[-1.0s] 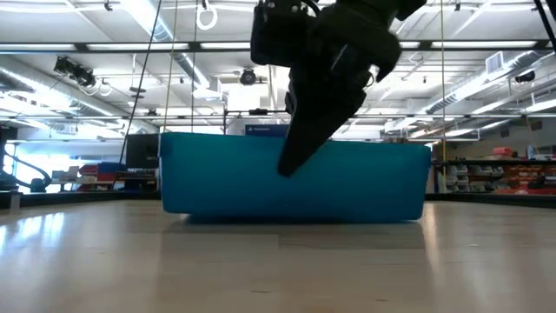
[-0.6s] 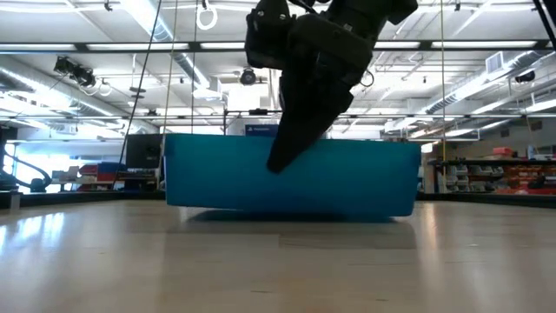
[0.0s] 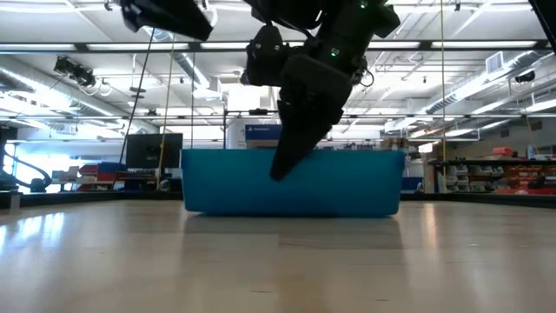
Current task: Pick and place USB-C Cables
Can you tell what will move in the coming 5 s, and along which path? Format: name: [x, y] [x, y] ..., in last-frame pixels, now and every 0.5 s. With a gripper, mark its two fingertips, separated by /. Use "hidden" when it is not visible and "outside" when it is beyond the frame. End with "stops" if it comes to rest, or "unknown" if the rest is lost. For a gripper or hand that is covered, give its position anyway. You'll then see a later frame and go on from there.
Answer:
robot's left gripper: [211, 33]/[215, 26] [191, 55]/[195, 50] [191, 55]/[195, 50] [191, 55]/[195, 50] [191, 55]/[194, 50] [204, 62]/[208, 58] [265, 25]/[265, 24] [243, 11]/[243, 10] [176, 30]/[176, 30] [139, 31]/[139, 31] [136, 34]/[136, 34]
robot's right gripper: [273, 175]/[274, 175] [274, 177]/[274, 177] [274, 178]/[274, 178] [270, 175]/[271, 175] [265, 169]/[267, 170] [279, 95]/[280, 104] outside/[317, 9] [379, 16]/[379, 16] [426, 55]/[426, 55] [455, 48]/[455, 48] [474, 25]/[474, 26]

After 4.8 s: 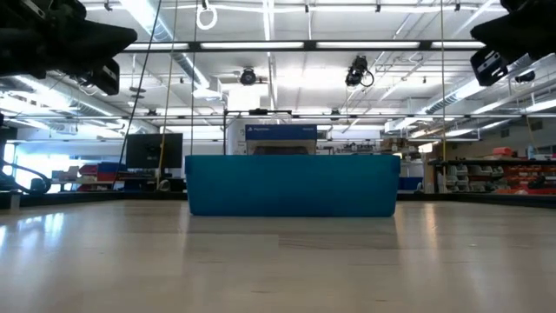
robot's left gripper: [136, 33]/[136, 33] [136, 40]/[136, 39] [137, 41]/[136, 40] [138, 46]/[138, 45] [140, 47]/[140, 47] [147, 57]/[147, 56] [148, 61]/[147, 60] stops
robot's right gripper: [473, 33]/[473, 33] [460, 48]/[460, 48] [445, 54]/[445, 55] [445, 67]/[445, 67] [447, 66]/[446, 66] [446, 69]/[446, 69] [443, 73]/[441, 74] stops

